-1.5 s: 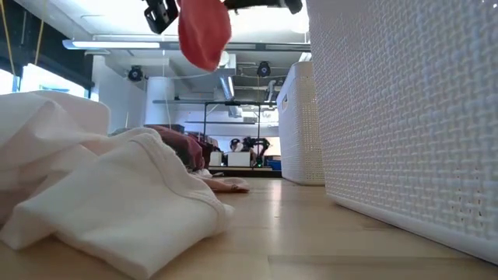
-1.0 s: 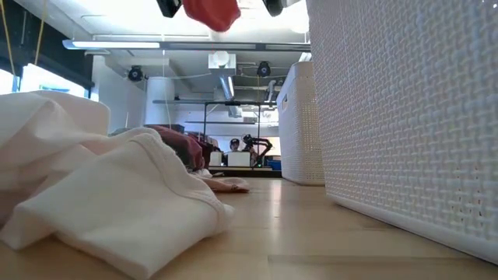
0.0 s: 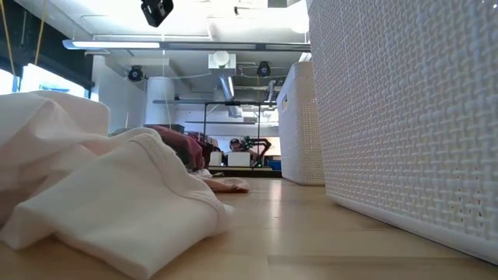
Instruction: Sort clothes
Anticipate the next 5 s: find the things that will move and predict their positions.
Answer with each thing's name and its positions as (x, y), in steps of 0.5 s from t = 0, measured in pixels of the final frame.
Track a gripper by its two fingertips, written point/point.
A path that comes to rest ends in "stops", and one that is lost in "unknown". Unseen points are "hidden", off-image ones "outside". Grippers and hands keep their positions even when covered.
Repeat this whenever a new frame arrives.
peach sock: (214, 184) (214, 184) (214, 184) (214, 184) (205, 165) (191, 84) (182, 10) (177, 2) hidden hidden hidden
robot's left gripper: outside outside (185, 17)/(181, 1) (188, 128)/(186, 124) (151, 193)/(151, 193) (171, 41)/(171, 41) outside outside (195, 5)/outside (185, 22)/(182, 10) (176, 35)/(173, 23)

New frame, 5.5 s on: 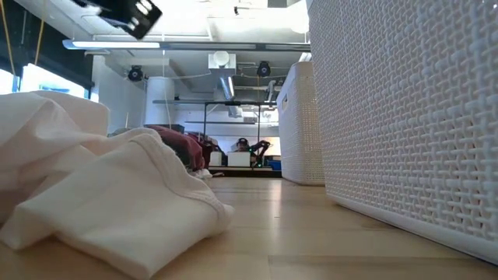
pale pink shirt: (97, 185) (96, 185) (101, 179) (171, 111) (211, 17) (192, 6) hidden hidden hidden hidden hidden
robot's left gripper: (129, 21)/(112, 9) (97, 55)/(44, 36) (97, 197)/(55, 196) (170, 42)/(170, 41) outside outside outside outside (180, 16)/(178, 6) (190, 7)/outside (190, 7)/outside

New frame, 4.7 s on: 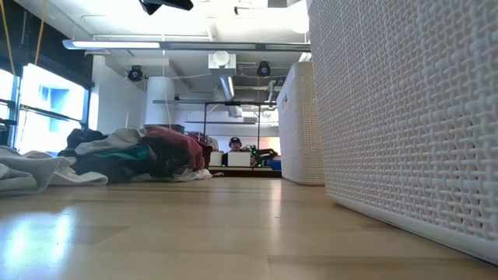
robot's left gripper: (190, 7)/outside (190, 8)/outside (190, 7)/outside (192, 4)/outside (192, 4)/outside outside outside outside outside outside outside

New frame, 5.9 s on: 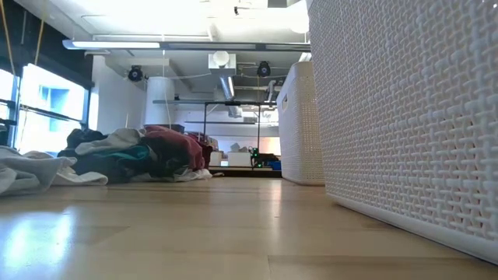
coral pink garment: hidden hidden hidden hidden hidden hidden hidden hidden (43, 58) (93, 52) (142, 45)
light grey sock: (25, 173) (25, 173) (25, 173) (25, 173) (25, 173) (25, 173) (26, 173) (30, 174) (34, 176) (82, 182) (128, 188)
robot's left gripper: outside outside outside (107, 1)/outside (14, 36)/outside outside outside outside (43, 4)/(43, 4) outside outside
robot's right gripper: outside outside outside (351, 65)/(355, 66) (349, 66)/(360, 68) outside/(326, 6) outside/(318, 6) outside outside outside outside

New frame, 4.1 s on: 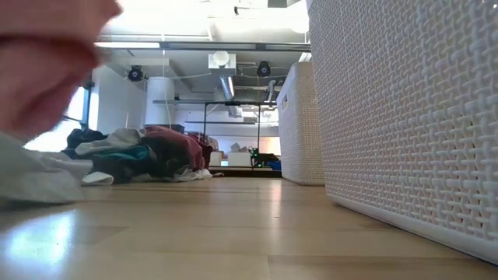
coral pink garment: (43, 58) (105, 50) (142, 45) hidden hidden hidden hidden hidden hidden hidden hidden
light grey sock: (35, 176) (93, 184) (128, 188) stops

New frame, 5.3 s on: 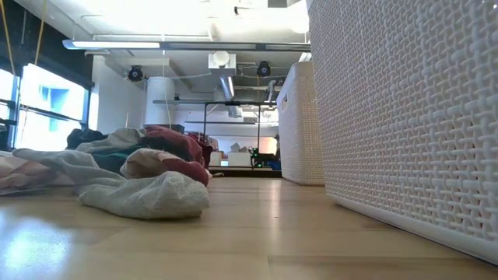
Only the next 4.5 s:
pink and maroon sock: (164, 170) (164, 170) (164, 170) (164, 170) (168, 173) (183, 161) (176, 64) (183, 38) (190, 13) (195, 0)
robot's left gripper: outside outside outside (164, 25)/(149, 12) (148, 119)/(128, 116) (155, 167)/(154, 167) (193, 29)/(193, 29) outside outside outside
robot's right gripper: outside outside outside outside outside outside outside outside outside/(223, 7) outside

